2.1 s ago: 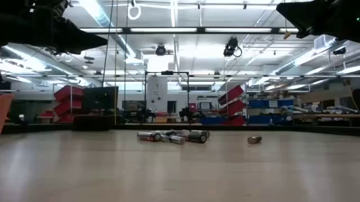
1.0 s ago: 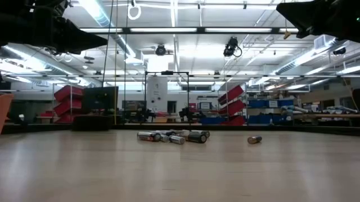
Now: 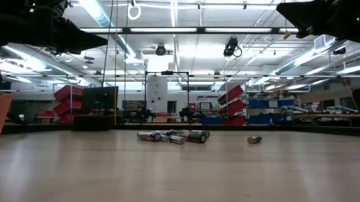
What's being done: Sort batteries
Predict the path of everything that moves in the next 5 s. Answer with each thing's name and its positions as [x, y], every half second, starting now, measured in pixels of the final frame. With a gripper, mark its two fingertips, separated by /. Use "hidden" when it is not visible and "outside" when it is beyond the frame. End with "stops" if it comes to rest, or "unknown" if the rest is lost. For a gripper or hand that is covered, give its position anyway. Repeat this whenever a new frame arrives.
robot's left gripper: [107, 42]/[107, 42] [107, 42]/[107, 42] [107, 42]/[107, 42] [106, 37]/[106, 36] [109, 29]/[108, 28] [142, 54]/[141, 54] [146, 87]/[146, 87] [152, 104]/[149, 105] [154, 117]/[144, 119] [152, 122]/[142, 124] [151, 141]/[140, 142]
robot's right gripper: [277, 7]/[276, 8] [277, 7]/[276, 8] [277, 7]/[276, 8] [277, 7]/[276, 8] [277, 6]/[277, 7] outside outside outside outside stops

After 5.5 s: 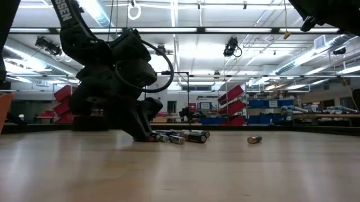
silver and black battery with red band: [148, 137] [138, 115] [51, 40] hidden hidden hidden hidden hidden hidden hidden hidden
robot's left gripper: [144, 147]/[143, 147] [140, 111]/[138, 111] [38, 42]/[35, 40] outside outside outside [108, 55]/[102, 57] [142, 69]/[138, 70] [151, 112]/[146, 114] [139, 127]/[134, 130] [141, 127]/[136, 130]

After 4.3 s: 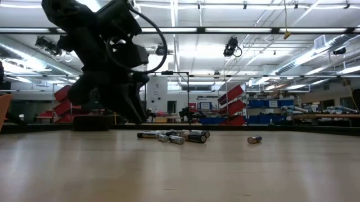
silver battery with black end: [200, 134] [200, 134] [200, 134] [200, 134] [201, 134] [203, 134] [209, 133] [216, 133] [224, 133] [233, 132] [241, 132]
small silver battery: [152, 134] [152, 134] [152, 134] [152, 134] [152, 134] [152, 134] [152, 134] hidden hidden [140, 131] [139, 130]
small silver battery: [160, 132] [160, 132] [160, 132] [160, 132] [160, 132] [160, 132] [159, 132] [157, 132] [155, 131] [153, 130] [152, 129]
robot's left gripper: [143, 121]/[138, 124] [141, 127]/[136, 129] [140, 128]/[136, 131] [144, 136]/[139, 139] [141, 138]/[141, 138] [140, 139]/[140, 139] [142, 137]/[138, 140] [153, 138]/[153, 140] [151, 142]/[151, 143] [152, 98]/[152, 98] [50, 46]/[49, 45]

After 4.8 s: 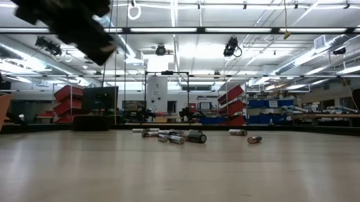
silver battery with black end: [238, 132] [246, 132] [255, 132] [264, 132] [273, 131] [281, 131] [288, 130] [296, 130] [301, 130] [304, 130] [304, 130]
robot's left gripper: [107, 49]/[106, 48] outside outside [25, 75]/[8, 69] [68, 74]/[59, 73] [69, 74]/[59, 73] [78, 71]/[71, 70] [98, 55]/[95, 57] [103, 17]/[100, 14] [101, 17]/[98, 15] [100, 22]/[97, 19]
robot's right gripper: outside outside outside [222, 28]/[222, 28] [258, 90]/[258, 90] [271, 113]/[274, 111] [232, 111]/[235, 112] [165, 53]/[166, 56] [143, 102]/[145, 101] [145, 130]/[147, 128] [146, 144]/[147, 141]

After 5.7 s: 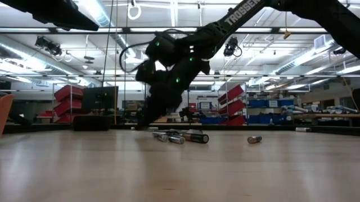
robot's left gripper: [97, 29]/[94, 27] [94, 44]/[91, 41] [112, 13]/[110, 7] outside outside outside outside outside outside outside outside
robot's right gripper: [136, 124]/[136, 124] [114, 1]/[114, 2] outside outside outside outside [143, 1]/[143, 9] [149, 25]/[151, 31] outside outside outside

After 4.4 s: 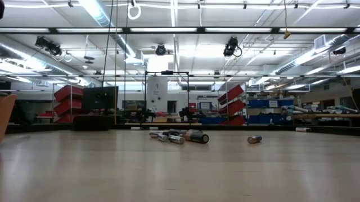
robot's right gripper: outside outside outside/[171, 2] [156, 14]/[163, 23] [156, 11]/[163, 20] [156, 11]/[163, 20] [158, 1]/[164, 11] [164, 5]/[170, 14] outside/[161, 5] outside outside

